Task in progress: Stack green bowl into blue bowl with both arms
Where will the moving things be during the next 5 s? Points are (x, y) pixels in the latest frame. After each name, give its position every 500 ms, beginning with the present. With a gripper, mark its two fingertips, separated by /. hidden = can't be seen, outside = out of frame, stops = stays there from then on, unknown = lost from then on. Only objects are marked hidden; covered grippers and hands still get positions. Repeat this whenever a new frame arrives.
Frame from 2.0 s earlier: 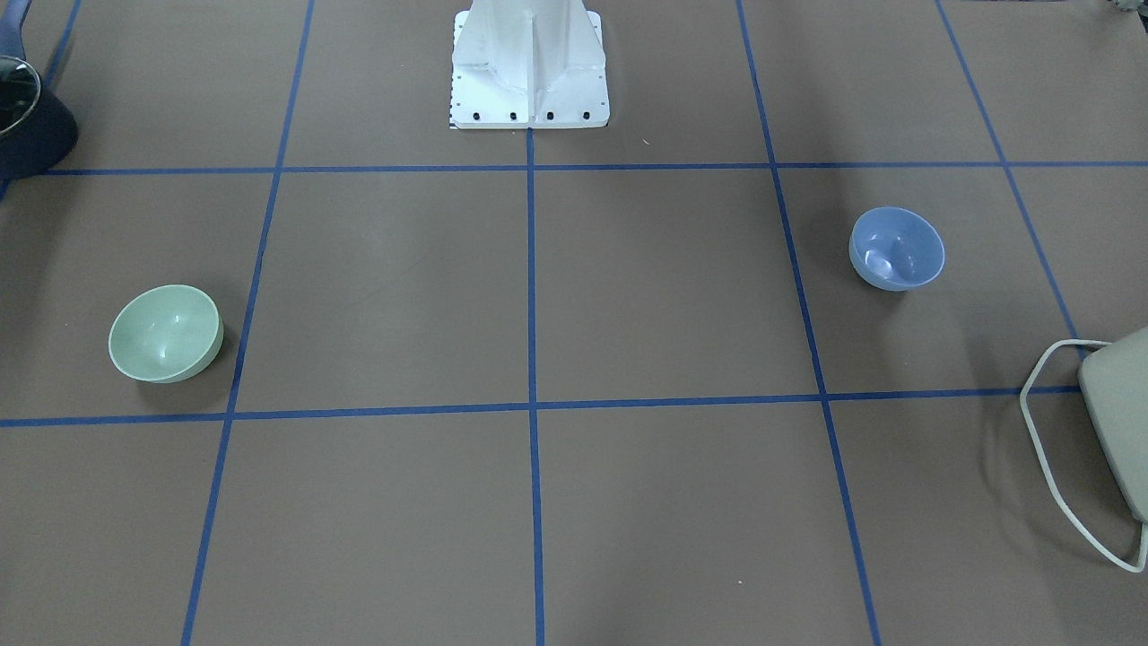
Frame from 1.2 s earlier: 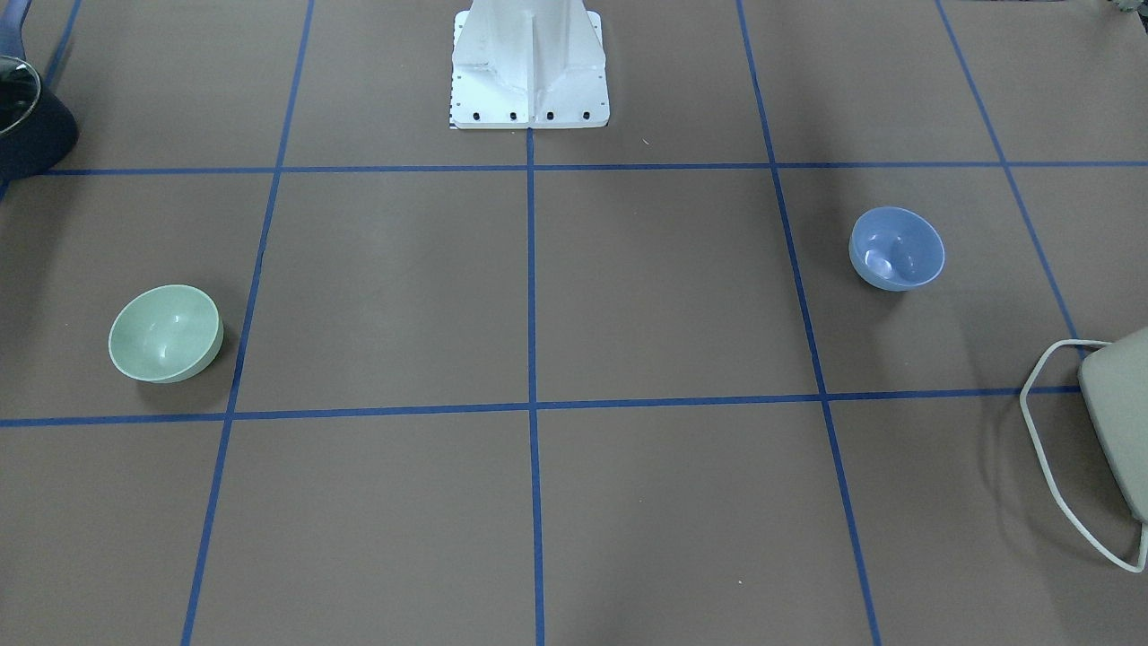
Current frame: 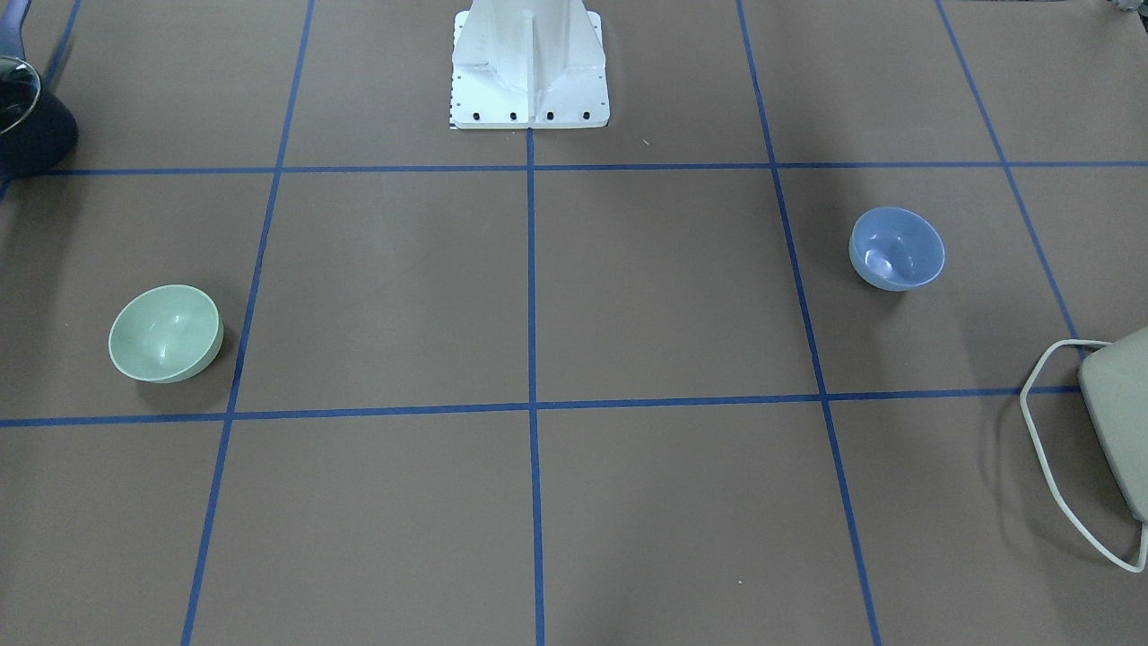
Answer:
blue bowl: (897, 249) (897, 249) (897, 249) (888, 249) (872, 247) (856, 246) (729, 266) (642, 273) (570, 275) (524, 276) (524, 275)
robot's left gripper: outside (1102, 258)/(1041, 236) (1011, 271)/(952, 260) (960, 270)/(913, 259) (928, 259)/(926, 258) (905, 257)/(903, 256) (791, 285)/(789, 284) (624, 292)/(622, 292) (581, 292)/(578, 291) (570, 289)/(568, 289) (569, 290)/(564, 288)

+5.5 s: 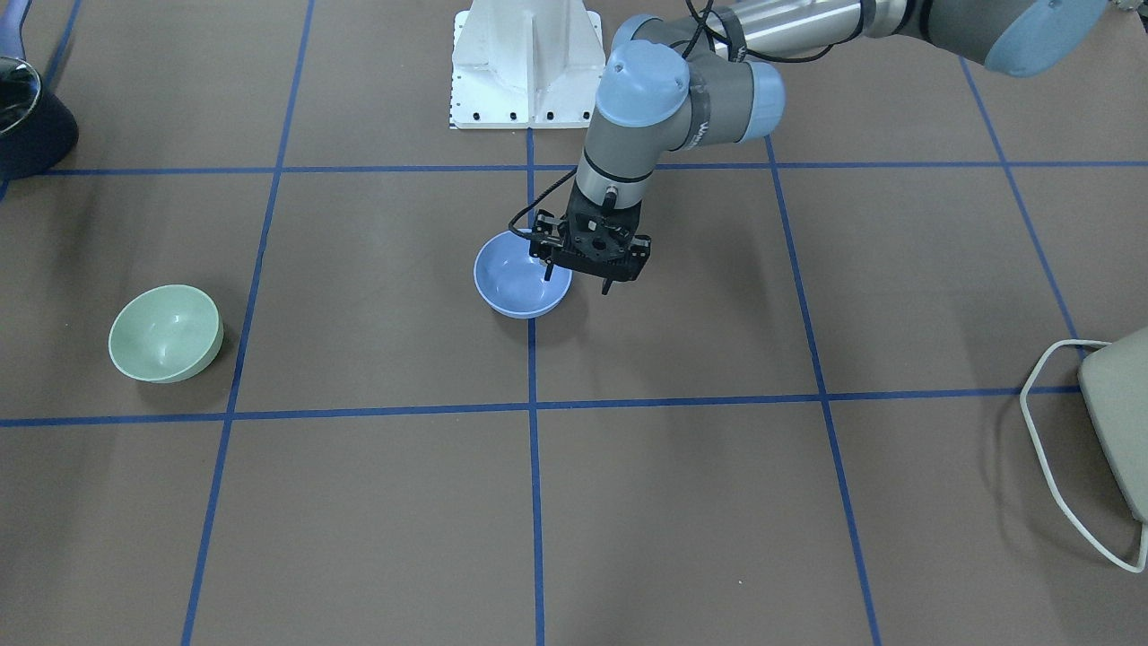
green bowl: (165, 334) (165, 334) (165, 334) (165, 334) (165, 333) (163, 332) (177, 336) (227, 351) (376, 306) (500, 261) (522, 258)
robot's left gripper: (599, 292)/(550, 280) (762, 295)/(690, 275) (1104, 314)/(1014, 287) outside outside outside outside outside outside stops
robot's right gripper: outside (18, 323)/outside (77, 317)/outside (146, 319)/(74, 345) (143, 330)/(82, 352) (136, 342)/(106, 352) (115, 350)/(111, 351) (178, 366)/(174, 367) (364, 294)/(361, 294) (471, 252)/(467, 252) (486, 253)/(482, 253)

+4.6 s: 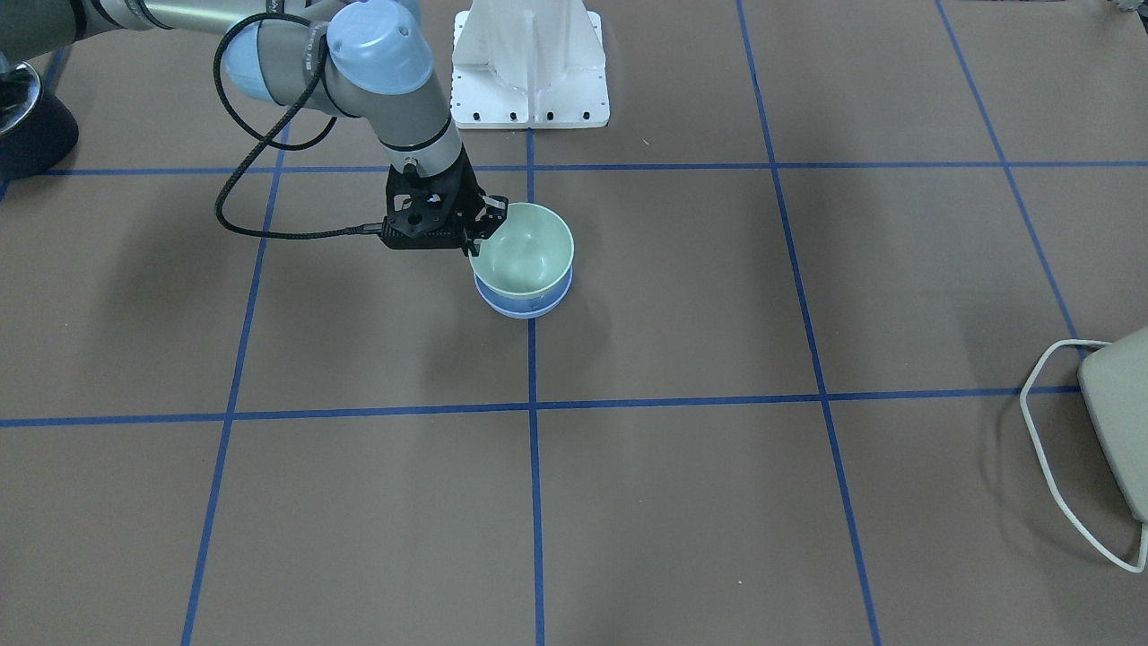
robot's right gripper: (476, 249)/(473, 250) (486, 254)/(482, 254) (481, 262)/(478, 262) (479, 267)/(475, 267) (482, 267)/(476, 267) (500, 272)/(458, 273) (405, 326)/(331, 332) (113, 389)/(22, 405) outside outside outside

